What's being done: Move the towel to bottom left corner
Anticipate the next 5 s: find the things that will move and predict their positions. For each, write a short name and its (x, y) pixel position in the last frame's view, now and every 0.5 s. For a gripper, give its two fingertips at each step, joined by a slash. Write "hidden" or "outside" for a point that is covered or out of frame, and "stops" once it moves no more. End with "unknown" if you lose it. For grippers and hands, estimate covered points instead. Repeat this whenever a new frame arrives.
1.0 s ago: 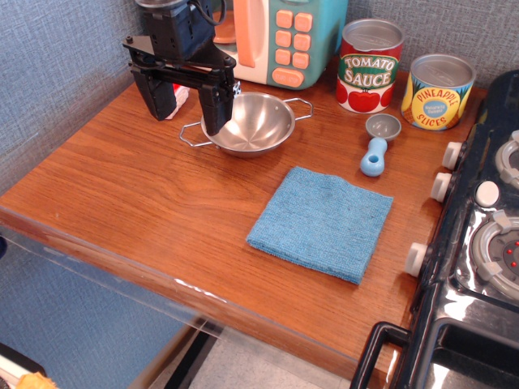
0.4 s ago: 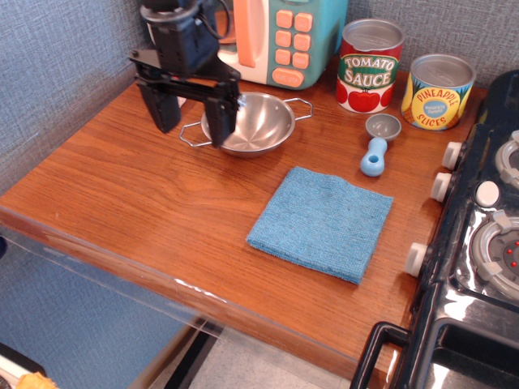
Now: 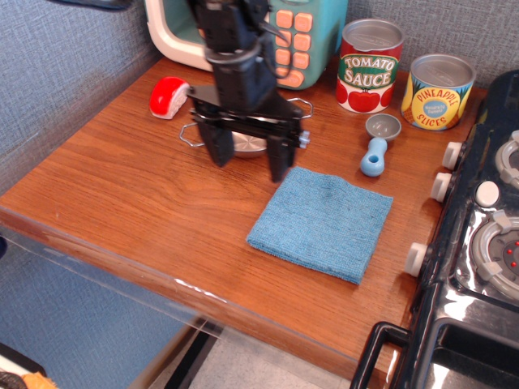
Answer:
blue towel: (322, 223) (322, 223) (323, 222) (324, 221) (302, 223) (264, 224) (187, 215) (165, 202) (136, 194) (110, 195) (104, 194)
black robot gripper: (221, 165)/(277, 181) (279, 205)/(338, 224) (296, 226)/(352, 247) (297, 226)/(353, 246) (274, 229)/(328, 250) (235, 230)/(287, 252) (159, 220)/(204, 240) (137, 202)/(174, 221) (110, 194)/(147, 214) (81, 194)/(120, 214) (74, 194)/(114, 212)

